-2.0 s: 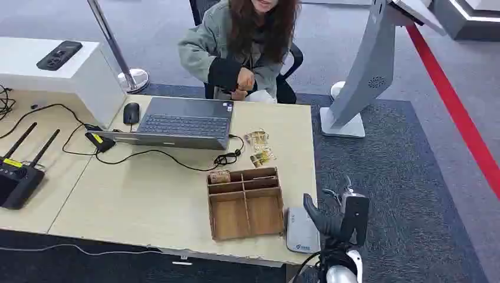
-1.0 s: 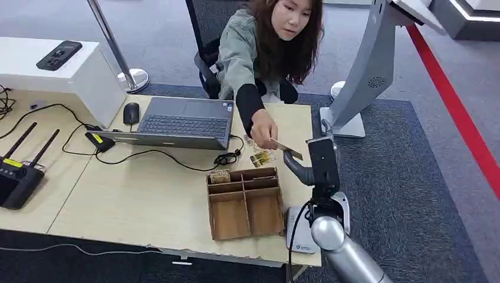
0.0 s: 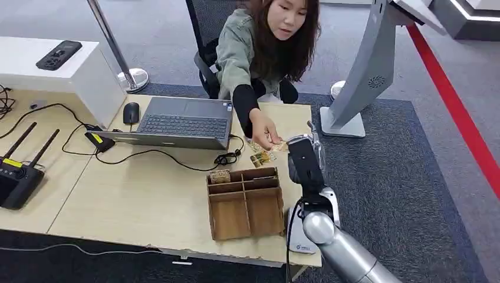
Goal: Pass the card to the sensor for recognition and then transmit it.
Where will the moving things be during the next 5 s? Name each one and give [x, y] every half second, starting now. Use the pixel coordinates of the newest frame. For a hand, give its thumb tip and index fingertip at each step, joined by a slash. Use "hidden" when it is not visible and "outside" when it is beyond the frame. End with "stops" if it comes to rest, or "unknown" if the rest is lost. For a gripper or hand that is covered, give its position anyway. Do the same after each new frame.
yellow printed card: [287, 145] [293, 148] [326, 157] [344, 187] [342, 204] [333, 211] [326, 215] [327, 211] [346, 125] [303, 102] [269, 113]
robot hand: [291, 150]/[291, 143] [297, 152]/[295, 144] [327, 160]/[326, 154] [345, 190]/[344, 183] [344, 208]/[343, 199] [334, 214]/[333, 206] [328, 218]/[327, 210] [327, 214]/[325, 205] [350, 129]/[350, 120] [308, 107]/[307, 97] [275, 122]/[281, 106]
human hand on the left: [279, 141]/[271, 147] [272, 90]/[267, 97] [226, 76]/[221, 82] [235, 74]/[232, 81] [239, 73]/[236, 81] [239, 73]/[237, 81] [239, 73]/[237, 81] [239, 73]/[237, 81] [264, 61]/[264, 67] [291, 93]/[283, 110] [266, 104]/[259, 117]
human hand on the right: outside [244, 97]/[247, 100] [238, 96]/[235, 100] stops

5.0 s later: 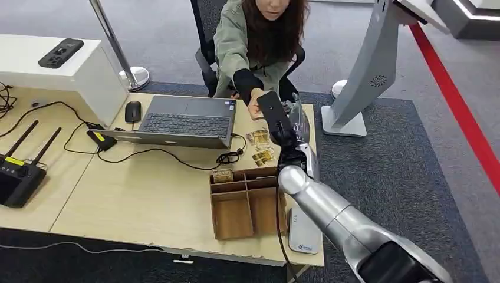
yellow printed card: [269, 113] [260, 132] [263, 135] [269, 133] [275, 131] stops
yellow printed card: [263, 157] [263, 157] [262, 154] [262, 149] [262, 145] stops
robot hand: [275, 122]/[281, 106] [283, 121]/[307, 83] [290, 134]/[308, 104] [296, 150]/[303, 134] [303, 167]/[298, 165] [293, 180]/[290, 163] [291, 188]/[289, 138] [288, 206]/[283, 158] [272, 203]/[265, 157] [250, 181]/[244, 139] [252, 174]/[247, 142]
human hand on the left: [266, 104]/[259, 117] [258, 122]/[255, 132] [272, 120]/[272, 128] [291, 114]/[294, 118] [310, 108]/[316, 109] [312, 112]/[317, 113] stops

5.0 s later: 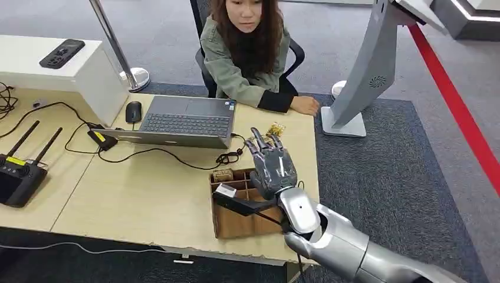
robot hand: [252, 174]/[247, 142] [254, 172]/[248, 134] [259, 144]/[268, 94] [270, 172]/[268, 121] [271, 191]/[261, 143] [270, 195]/[257, 150] [271, 191]/[259, 151] [274, 187]/[263, 150] [275, 184]/[265, 150] [274, 182]/[266, 156] [274, 181]/[266, 158]

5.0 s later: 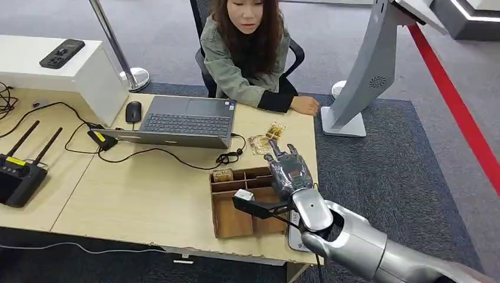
yellow printed card: [264, 178] [264, 178] [264, 178] [264, 178] [265, 177] [266, 174] [281, 117] [291, 95] [271, 109] [273, 121] [268, 143]
robot hand: [274, 181]/[266, 158] [272, 181]/[264, 162] [271, 180]/[266, 168] [270, 180]/[266, 170] [270, 179]/[266, 170] [270, 177]/[266, 168] [288, 120]/[287, 114] [300, 102]/[298, 95] [277, 115]/[278, 101] [274, 131]/[289, 93] [300, 138]/[323, 125]
human hand on the left: [312, 112]/[317, 113] [312, 112]/[317, 113] [312, 112]/[317, 113] [307, 111]/[311, 112] [282, 104]/[279, 111] [256, 116]/[246, 127] [270, 124]/[259, 134] [284, 73]/[277, 95] [275, 94]/[276, 107] [276, 91]/[275, 111] [261, 82]/[260, 97]

